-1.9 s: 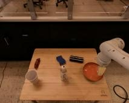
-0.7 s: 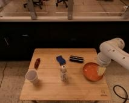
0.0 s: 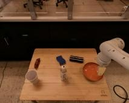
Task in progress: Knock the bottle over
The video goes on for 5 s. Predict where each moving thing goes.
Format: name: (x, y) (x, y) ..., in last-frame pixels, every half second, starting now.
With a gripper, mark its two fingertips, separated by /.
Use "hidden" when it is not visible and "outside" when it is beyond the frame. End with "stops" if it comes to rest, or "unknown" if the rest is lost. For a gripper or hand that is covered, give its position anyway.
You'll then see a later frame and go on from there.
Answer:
robot's right gripper: (99, 75)/(96, 60) (99, 75)/(96, 60) (95, 75)/(91, 60) (92, 75)/(87, 61) (89, 74)/(85, 62) (85, 72)/(82, 65) (80, 70)/(79, 69) (77, 71)/(76, 70) (75, 71)/(74, 70) (73, 72)/(72, 71) (71, 72)/(70, 71)

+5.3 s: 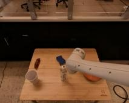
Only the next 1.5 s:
white bottle: (64, 74) (63, 73) (63, 72) (64, 70)
robot's right gripper: (69, 72)/(69, 71) (67, 72)/(66, 71) (66, 72)/(65, 71) (65, 71)/(64, 70)

